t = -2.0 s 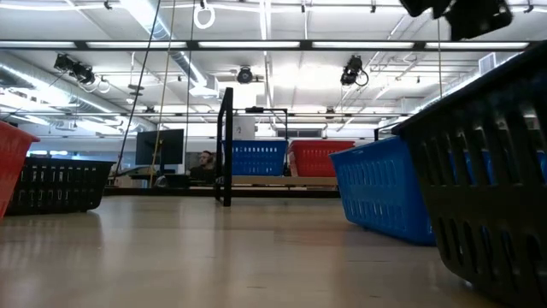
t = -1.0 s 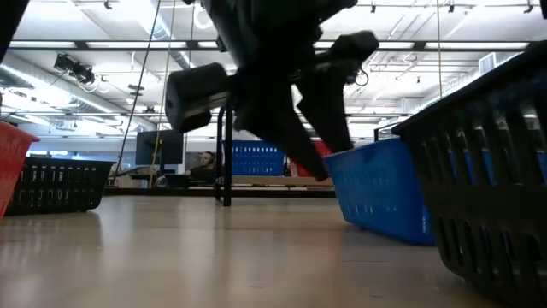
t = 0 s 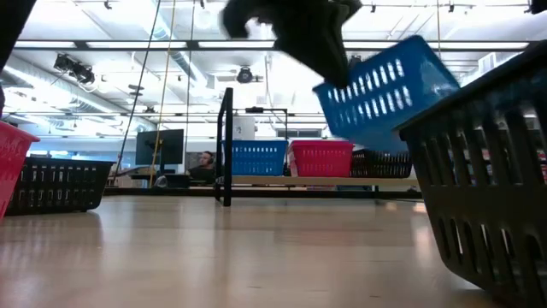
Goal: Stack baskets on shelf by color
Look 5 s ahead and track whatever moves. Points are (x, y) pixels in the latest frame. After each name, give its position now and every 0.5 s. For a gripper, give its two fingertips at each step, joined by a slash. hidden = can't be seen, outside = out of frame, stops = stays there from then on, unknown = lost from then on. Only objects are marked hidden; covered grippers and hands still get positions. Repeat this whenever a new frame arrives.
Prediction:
blue plastic basket: (391, 98) (320, 96) (273, 117) (263, 129) (262, 145) (262, 155) stops
robot's left gripper: (347, 84)/(346, 85) (296, 87)/(296, 87) (258, 99)/(258, 99) (248, 99)/(247, 99) (253, 108)/(252, 107) (257, 107)/(257, 103) (249, 44)/(244, 30) outside outside outside outside
robot's right gripper: outside outside/(537, 15) outside/(527, 18) outside/(523, 20) outside/(521, 21) outside/(521, 19) outside outside outside outside outside

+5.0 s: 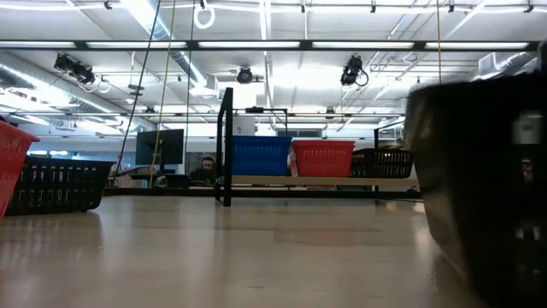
black plastic basket: (489, 184) (414, 88) (393, 94) (376, 107) (372, 132) (380, 147) (383, 150) (384, 159) stops
robot's left gripper: outside outside outside outside outside outside outside outside outside (141, 50)/(142, 40) outside
robot's right gripper: outside (528, 117)/(525, 117) (411, 84)/(411, 84) (395, 108)/(394, 108) (395, 140)/(395, 140) (393, 148)/(390, 149) (395, 119)/(390, 122) (386, 145)/(382, 146) (387, 91)/(385, 94) (412, 20)/(412, 35) (490, 45)/(486, 64)

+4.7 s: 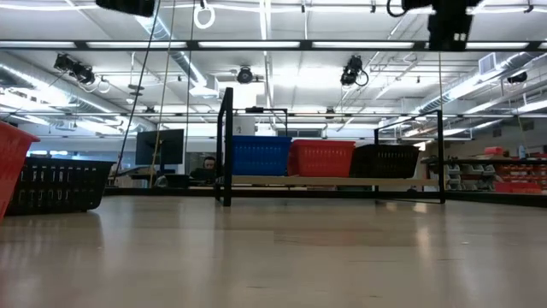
red plastic basket: (9, 164) (9, 164) (9, 164) (14, 171) (126, 107) (256, 45) (325, 30) (324, 36) (323, 36) (327, 38) (336, 80)
robot's left gripper: (129, 12)/outside outside outside outside outside outside (284, 18)/(283, 18) (284, 31)/(284, 31) (293, 31)/(289, 30) outside outside
robot's right gripper: (437, 21)/(435, 39) (523, 42)/(512, 66) (503, 39)/(494, 66) outside outside (409, 3)/(408, 25) (367, 26)/(373, 44) (359, 63)/(367, 80) (350, 74)/(351, 78) (338, 82)/(338, 82) (330, 86)/(330, 86)

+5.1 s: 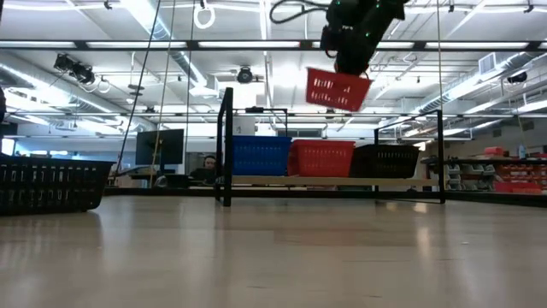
red plastic basket: (338, 90) (329, 121) (323, 136) (322, 146) (322, 148) (323, 153) (323, 153) (323, 153) (326, 153) stops
robot's right gripper: (329, 95)/(329, 95) (318, 124)/(318, 124) (310, 135)/(310, 135) (311, 139)/(310, 139) (313, 140)/(310, 140) (313, 137)/(313, 137) (326, 110)/(323, 116) (319, 127)/(318, 133) (341, 153)/(338, 157) (349, 155)/(345, 157) (334, 146)/(331, 149)

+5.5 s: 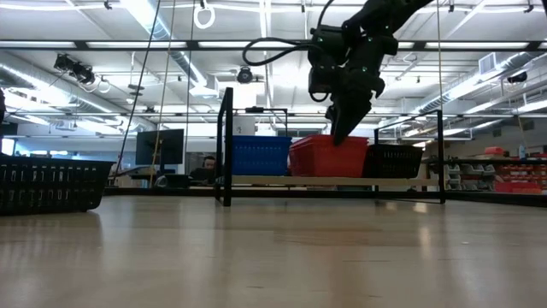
black plastic basket: (51, 185) (51, 185) (51, 185) (51, 185) (51, 185) (54, 186) (51, 186) (84, 167) (176, 92) (265, 23) (278, 44)
robot's left gripper: outside outside (146, 32)/(149, 24) (100, 122)/(106, 114) (50, 159)/(52, 159) (41, 172)/(43, 169) (53, 173)/(56, 167) (69, 191)/(69, 188) outside outside (229, 34)/(228, 34)
robot's right gripper: (334, 144)/(331, 147) (331, 123)/(329, 126) (339, 65)/(340, 74) (347, 53)/(348, 65) (355, 59)/(357, 71) (356, 59)/(359, 72) (355, 60)/(361, 74) (354, 60)/(361, 74) (352, 44)/(357, 63) (338, 42)/(347, 65) (323, 38)/(334, 62)

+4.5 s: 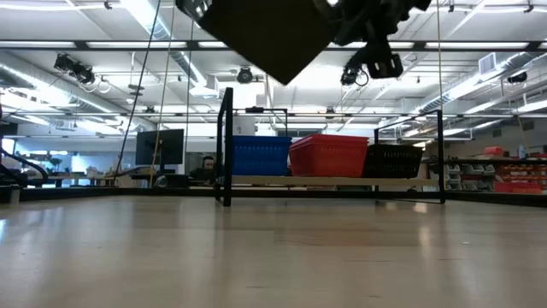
black plastic basket: (265, 23) (278, 44) (293, 53) (288, 44) (297, 41) (309, 43) (357, 71) (391, 108) (384, 120) (387, 134) (391, 153)
robot's left gripper: outside (229, 34)/(228, 34) (240, 38)/(239, 38) (233, 34)/(232, 34) (245, 33)/(244, 33) (271, 27)/(265, 25) outside outside outside stops
robot's right gripper: (338, 42)/(347, 65) (323, 38)/(334, 62) (317, 55)/(330, 80) (320, 45)/(332, 67) (327, 50)/(339, 73) (336, 87)/(339, 93) (350, 92)/(350, 93) (366, 113)/(365, 113) (358, 119)/(358, 119) (360, 134)/(360, 134) (358, 133)/(356, 132)

